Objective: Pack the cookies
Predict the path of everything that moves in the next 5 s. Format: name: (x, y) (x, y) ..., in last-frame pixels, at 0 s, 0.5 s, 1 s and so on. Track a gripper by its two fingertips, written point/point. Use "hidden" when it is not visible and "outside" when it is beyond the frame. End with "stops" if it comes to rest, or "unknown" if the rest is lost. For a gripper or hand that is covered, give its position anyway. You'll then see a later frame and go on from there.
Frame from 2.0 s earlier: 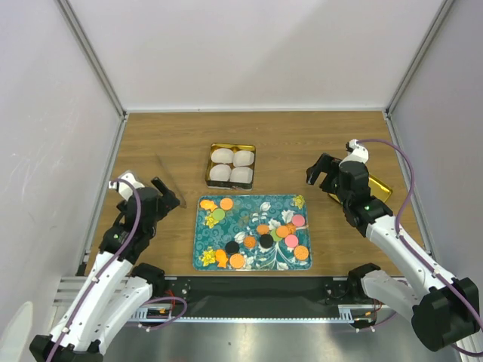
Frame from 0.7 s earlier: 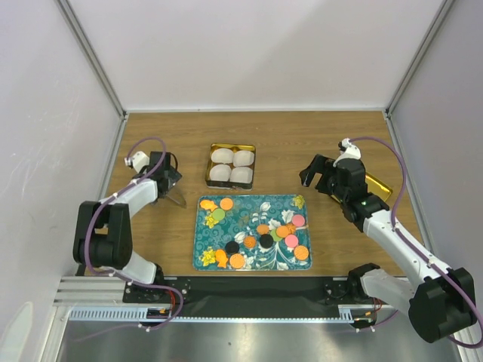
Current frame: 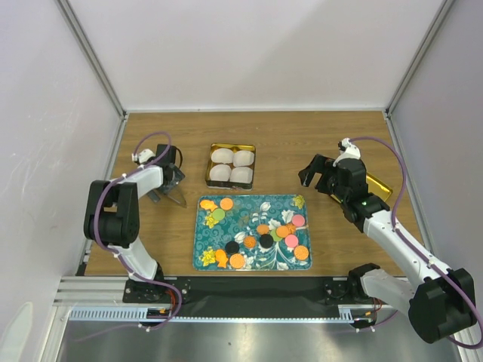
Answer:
metal tongs: (165, 183) (165, 183) (161, 174) (157, 164) (178, 180) (203, 202) (229, 225) (235, 232) (239, 236) (238, 238) (234, 239)
robot's left gripper: (157, 197)/(174, 182) (158, 194)/(174, 180) (159, 192)/(172, 181) (155, 176)/(167, 167) (166, 164)/(180, 159) (197, 185)/(212, 186) (224, 222)/(237, 230) (229, 233)/(241, 242) (234, 234)/(245, 242) (233, 236)/(243, 244) (233, 237)/(241, 242)

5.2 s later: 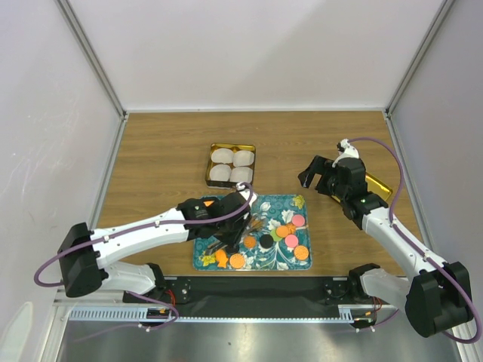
metal tongs: (233, 239) (227, 207) (220, 175) (215, 165) (215, 162) (215, 161) (230, 194) (238, 236) (240, 243) (243, 246) (240, 223)
round orange cookie: (256, 225) (246, 191) (238, 161) hidden (226, 158) (226, 158) hidden (226, 158) (226, 158) (226, 158) hidden
round black cookie: (266, 241) (266, 241) (266, 241) (266, 241) (266, 241) (266, 241) (266, 241) (266, 241) (266, 241) (266, 241) (260, 216)
robot's left gripper: (231, 235)/(239, 240) (226, 220)/(234, 223) (215, 172)/(224, 174) (207, 166)/(215, 167) (208, 165)/(219, 166) (207, 163)/(219, 164) (223, 189)/(236, 195) (230, 231)/(242, 242) (234, 238)/(245, 251) (237, 242)/(248, 255) (239, 243)/(246, 252)

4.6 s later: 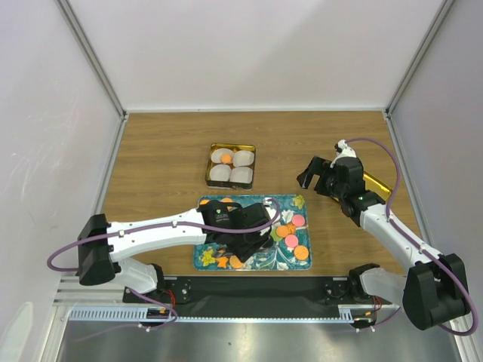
metal tongs: (243, 247) (239, 217) (235, 188) (231, 161) (232, 162) (232, 161) (237, 177) (251, 211) (260, 233) (260, 236) (259, 238)
round black cookie: (266, 241) (258, 209) (251, 178) (244, 152) (243, 157) (242, 159) (242, 159) hidden (242, 159) stops
robot's left gripper: (237, 242)/(248, 255) (238, 242)/(245, 250) (226, 197)/(235, 202) (224, 163)/(233, 167) (226, 165)/(234, 168) (223, 164)/(235, 169) (224, 162)/(237, 167) (249, 216)/(260, 228) (256, 227)/(267, 240) (255, 233)/(265, 245) (256, 234)/(264, 243)

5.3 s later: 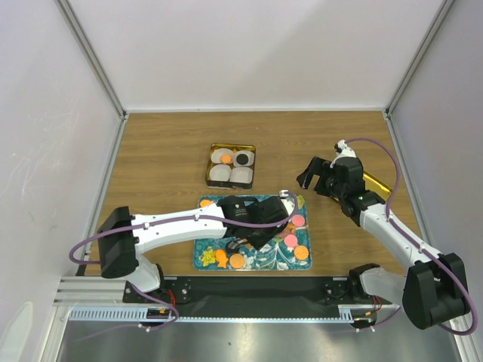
metal tongs: (258, 238) (250, 224) (225, 182) (226, 179) (226, 183) (227, 183) (240, 203) (247, 227) (252, 238) stops
round orange cookie: (282, 231) (274, 215) (243, 169) (241, 170) (239, 177) (239, 179) hidden (239, 179) stops
robot's left gripper: (256, 233)/(263, 242) (248, 221)/(255, 228) (217, 174)/(227, 178) (221, 177)/(231, 182) (219, 182)/(231, 187) (220, 176)/(232, 182) (235, 204)/(246, 214) (241, 229)/(252, 242) (245, 235)/(255, 248) stops

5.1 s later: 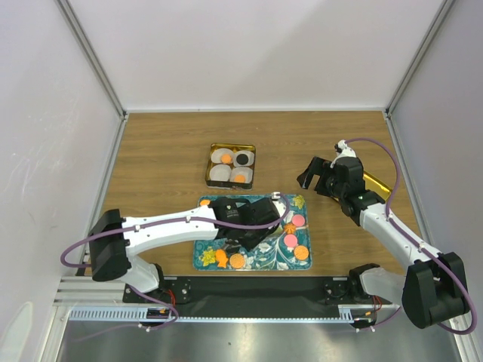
metal tongs: (253, 239) (233, 208) (205, 181) (208, 182) (209, 181) (205, 175) (188, 159) (168, 156) (164, 166) (165, 173) (165, 173)
round green cookie: (276, 231) (257, 194) (219, 168) (221, 173) stops
robot's left gripper: (247, 234)/(254, 243) (228, 206)/(237, 212) (199, 182)/(209, 185) (201, 181)/(212, 184) (201, 181)/(213, 185) (200, 182)/(212, 186) (177, 162)/(191, 161) (159, 170)/(171, 166) (158, 179)/(174, 174) (157, 180)/(176, 174) (148, 160)/(169, 152)

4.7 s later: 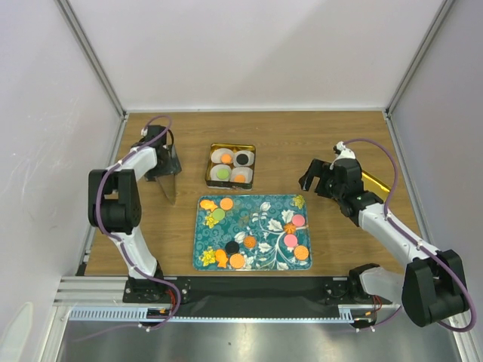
gold tin lid: (361, 192) (361, 192) (361, 193) (360, 192) (357, 188) (343, 175) (329, 162) (294, 158) (251, 163) (243, 163) (239, 165)
robot's left gripper: (155, 179)/(174, 173) (163, 154)/(186, 149) (208, 194)/(227, 200) (209, 202)/(227, 210) (208, 202)/(226, 211) (208, 202)/(227, 211) (210, 196)/(230, 203) (214, 165)/(234, 169) (219, 161)/(237, 162) (221, 160)/(232, 160) (223, 159)/(225, 159)
robot's right gripper: (301, 180)/(323, 185) (305, 181)/(328, 187) (342, 182)/(363, 196) (366, 199)/(380, 214) (370, 199)/(378, 207) (371, 195)/(371, 195) (356, 190)/(356, 190) (308, 166)/(308, 166) (278, 173)/(278, 173) (270, 174)/(270, 174) (263, 174)/(267, 174)

